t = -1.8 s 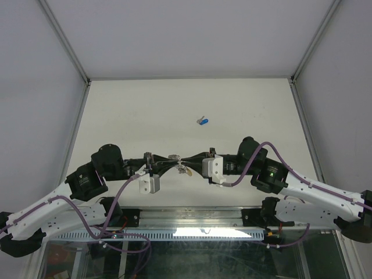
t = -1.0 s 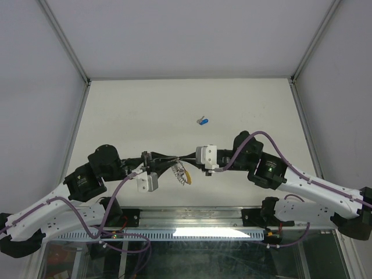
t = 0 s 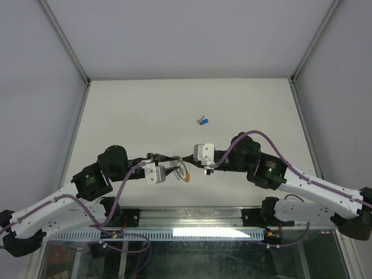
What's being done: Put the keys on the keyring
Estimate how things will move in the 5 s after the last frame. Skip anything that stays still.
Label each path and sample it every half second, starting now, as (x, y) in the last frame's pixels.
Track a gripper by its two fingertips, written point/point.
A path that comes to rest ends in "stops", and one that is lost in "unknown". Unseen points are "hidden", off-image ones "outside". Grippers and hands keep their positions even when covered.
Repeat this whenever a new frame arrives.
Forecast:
metal keyring with small rings: (178, 167) (180, 168) (182, 173) stops

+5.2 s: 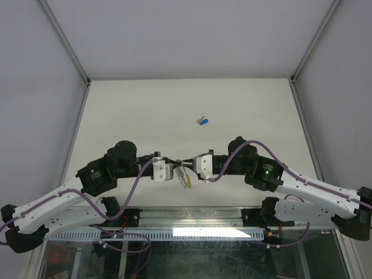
metal keyring with small rings: (182, 174) (181, 173) (188, 172) (194, 171) (203, 172) (208, 173) stops
key with yellow tag: (188, 181) (188, 180) (191, 179) (193, 178) (200, 180) (206, 181) stops
robot's left gripper: (182, 164)/(182, 164) (181, 164)/(181, 164) (177, 156)/(178, 165) (170, 143)/(177, 154) (185, 134)/(194, 141) (189, 120)/(203, 125) (198, 122)/(206, 125) (199, 120)/(205, 122) (201, 121)/(206, 123) (202, 122)/(204, 123) (200, 122)/(201, 123)
robot's right gripper: (183, 164)/(183, 162) (181, 164)/(181, 164) (182, 161)/(182, 161) (193, 161)/(193, 161) (205, 164)/(205, 164) (212, 164)/(212, 164) (213, 165)/(213, 165) (211, 165)/(211, 165) stops

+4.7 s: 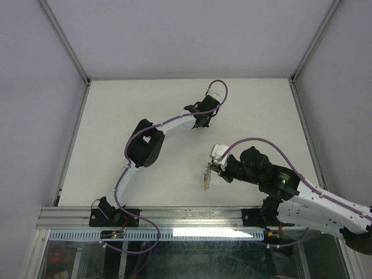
metal keyring with small rings: (208, 175) (208, 175) (200, 171) (191, 170) (184, 172) (183, 175) (185, 177) (188, 176) (189, 179) (192, 178) (193, 177)
key with yellow tag: (205, 183) (205, 183) (197, 179) (188, 178) (183, 181) (183, 183) (188, 185) (192, 184) (197, 188) (194, 187) (191, 187)
key with blue tag: hidden hidden (184, 135) (179, 141) (176, 149) (179, 157) (180, 162) (181, 164) (181, 164) (179, 165) (178, 165)
robot's left gripper: (202, 122)/(202, 122) (194, 127)/(195, 127) (191, 124)/(191, 124) (182, 131)/(182, 132) (177, 141)/(178, 142) (180, 149)/(180, 150) (181, 156)/(181, 157) (181, 160)/(181, 161) (180, 159)/(180, 160) (180, 159)/(180, 159) (183, 160)/(183, 161)
robot's right gripper: (210, 167)/(210, 167) (209, 167)/(209, 167) (202, 163)/(202, 163) (189, 160)/(189, 160) (183, 161)/(183, 161) (180, 165)/(180, 165) (182, 168)/(182, 168) (185, 167)/(185, 166) (190, 167)/(190, 167) (192, 171)/(192, 171) (188, 168)/(188, 168)

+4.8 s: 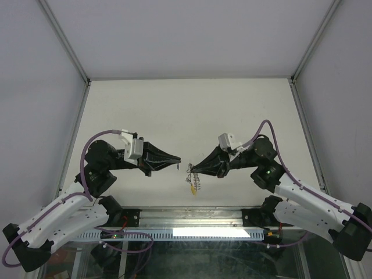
metal keyring with small rings: (194, 177) (190, 177) (186, 177) (182, 177) (182, 176) (183, 177) (184, 177) (186, 176) stops
robot's right gripper: (190, 169)/(190, 169) (187, 166)/(187, 166) (186, 166)/(186, 166) (185, 166)/(185, 165) (184, 165)/(184, 165) (185, 166)/(185, 166) (185, 166)/(185, 166) (185, 166)/(185, 166) (185, 166)/(185, 166) (186, 164)/(186, 164) (187, 162)/(187, 162)

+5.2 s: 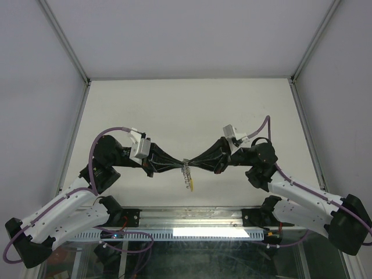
metal keyring with small rings: (187, 173) (189, 170) (191, 166) (191, 162) (191, 163) (192, 162) (190, 163) (188, 165) (187, 168) (186, 169) (184, 170)
key with yellow tag: (191, 184) (190, 180) (190, 176) (190, 172) (189, 173) (190, 172) (189, 173) (189, 175) (186, 177) (183, 177) (182, 178)
key with blue tag: (183, 169) (185, 165) (187, 162) (187, 160) (186, 161) (186, 162) (185, 164) (184, 165) (182, 167) stops
robot's left gripper: (184, 164)/(184, 165) (184, 164)/(184, 166) (182, 150)/(183, 160) (186, 148)/(187, 154) (189, 152)/(189, 154) (189, 153)/(189, 153) (187, 154)/(187, 154) (186, 156)/(186, 157) (184, 159)/(184, 160) stops
robot's right gripper: (188, 161)/(188, 161) (190, 154)/(190, 154) (191, 154)/(191, 154) (191, 151)/(191, 151) (191, 151)/(191, 151) (191, 151)/(191, 151) (193, 155)/(193, 150) (191, 158)/(192, 150) (189, 161)/(189, 154) (186, 159)/(186, 155) (185, 159)/(185, 158)

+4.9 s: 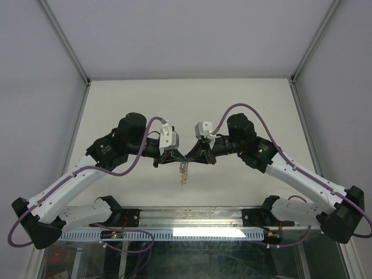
metal keyring with small rings: (184, 170) (185, 169) (187, 168) (189, 166) (191, 165) (190, 165) (187, 161) (189, 159) stops
key with yellow tag: (182, 178) (182, 177) (184, 176) (186, 175) (187, 174) (185, 173) (188, 171) stops
key with blue tag: (181, 167) (181, 166) (183, 164) (184, 162) (185, 161) (184, 160) (183, 155) (186, 159) stops
robot's left gripper: (185, 159)/(185, 160) (184, 156)/(184, 162) (184, 155)/(184, 161) (185, 156)/(185, 158) (186, 156)/(186, 157) (186, 156)/(186, 157) (185, 153)/(185, 158) (185, 148)/(186, 156) (188, 149)/(188, 153) stops
robot's right gripper: (185, 159)/(185, 158) (185, 158)/(185, 158) (187, 157)/(187, 157) (187, 157)/(187, 157) (189, 156)/(189, 156) (189, 152)/(189, 152) (188, 150)/(188, 150) stops

